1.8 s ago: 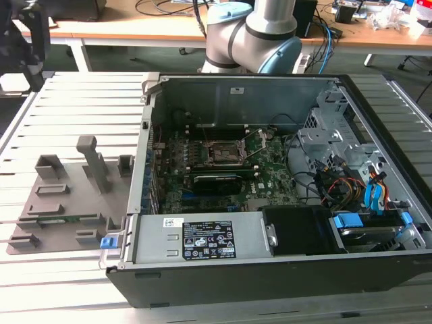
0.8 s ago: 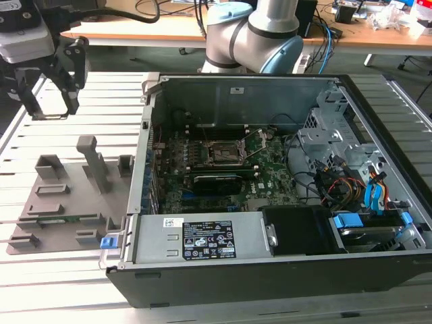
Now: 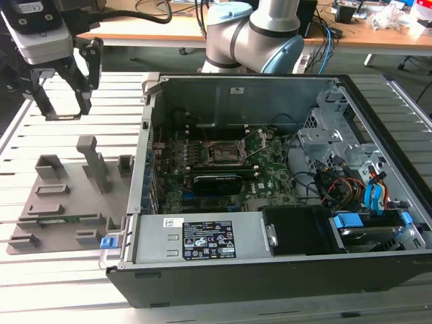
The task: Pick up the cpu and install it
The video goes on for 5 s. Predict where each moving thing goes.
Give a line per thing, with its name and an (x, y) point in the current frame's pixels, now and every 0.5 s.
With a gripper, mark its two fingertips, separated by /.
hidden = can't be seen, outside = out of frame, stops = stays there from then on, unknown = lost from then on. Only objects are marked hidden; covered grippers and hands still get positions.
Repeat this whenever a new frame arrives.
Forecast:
silver square CPU chip: (63, 109) (69, 109) (76, 109) (83, 109) (91, 108) (100, 108) (109, 107) (120, 106) (131, 106) (142, 106) (153, 105)
gripper: (95, 128)/(65, 129) (100, 128)/(70, 129) (105, 128)/(75, 129) (111, 127)/(81, 129) (117, 127)/(87, 128) (127, 126)/(97, 128) (136, 126)/(107, 127) (142, 125)/(114, 127) (152, 125)/(124, 126) (163, 124)/(135, 125) (173, 123)/(144, 125)

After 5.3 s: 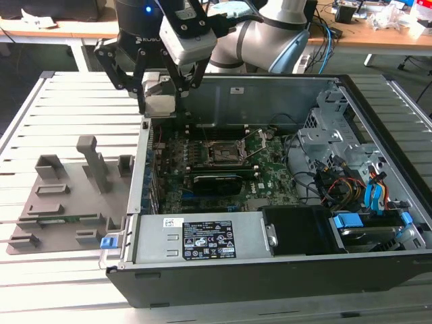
silver square CPU chip: (160, 105) (168, 105) (176, 104) (188, 103) (200, 102) (212, 101) (223, 101) (231, 102) (235, 102) (238, 103) (239, 106)
gripper: (177, 123)/(149, 124) (183, 122)/(155, 124) (191, 120)/(164, 122) (200, 119)/(174, 120) (210, 117)/(184, 118) (223, 116)/(197, 117) (235, 115)/(209, 116) (241, 116)/(216, 117) (244, 114)/(220, 115) (247, 114)/(224, 115) (249, 116)/(226, 117)

